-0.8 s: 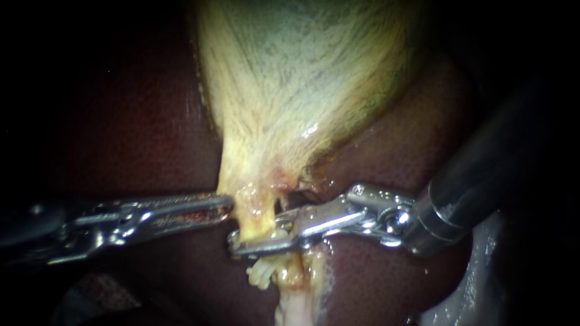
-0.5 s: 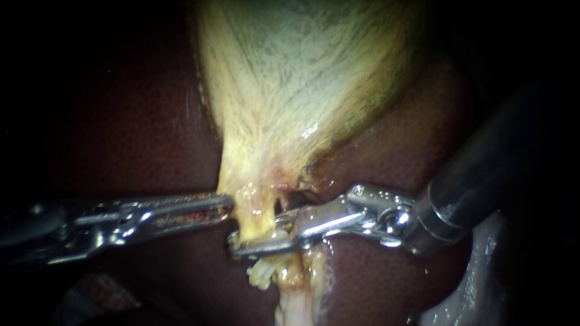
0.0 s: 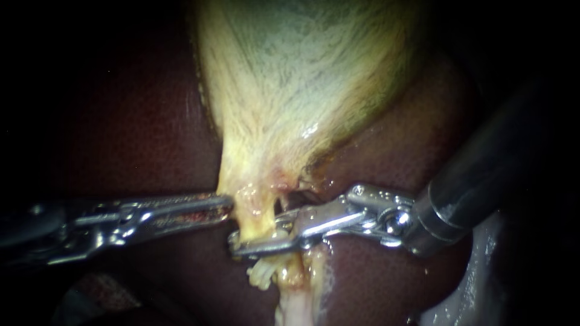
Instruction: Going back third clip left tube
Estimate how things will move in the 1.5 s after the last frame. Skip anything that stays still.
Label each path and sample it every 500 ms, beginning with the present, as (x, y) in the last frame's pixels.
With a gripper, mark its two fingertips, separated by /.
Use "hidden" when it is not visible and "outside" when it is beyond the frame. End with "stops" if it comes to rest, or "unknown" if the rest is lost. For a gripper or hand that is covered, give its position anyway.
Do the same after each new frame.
right gripper: (234, 254)/(232, 239) (248, 257)/(244, 206) (290, 248)/(285, 195) (332, 239)/(327, 184)

